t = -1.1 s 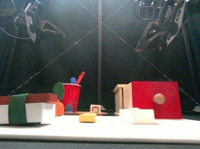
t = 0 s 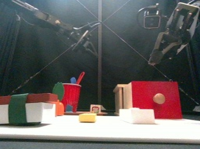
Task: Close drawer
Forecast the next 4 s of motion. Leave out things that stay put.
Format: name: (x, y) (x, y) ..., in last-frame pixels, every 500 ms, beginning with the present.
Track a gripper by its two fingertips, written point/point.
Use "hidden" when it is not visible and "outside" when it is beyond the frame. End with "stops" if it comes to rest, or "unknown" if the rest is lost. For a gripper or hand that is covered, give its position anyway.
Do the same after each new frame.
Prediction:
red wooden drawer: (152, 100) (152, 100) (152, 100) (152, 100) (152, 100) (147, 100) (142, 101) stops
left gripper: (97, 57)/(95, 58) (113, 79)/(111, 79) (117, 88)/(115, 87) (121, 87)/(117, 87) (121, 88)/(117, 88) (120, 88)/(117, 88) (120, 88)/(117, 88) (120, 88)/(117, 88) (119, 74)/(117, 74)
right gripper: (150, 64)/(153, 65) (156, 71)/(161, 73) (159, 79)/(164, 80) (161, 86)/(166, 87) (162, 93)/(167, 93) (154, 95)/(157, 96) (145, 95)/(147, 96) (142, 92)/(144, 93) (143, 65)/(147, 66)

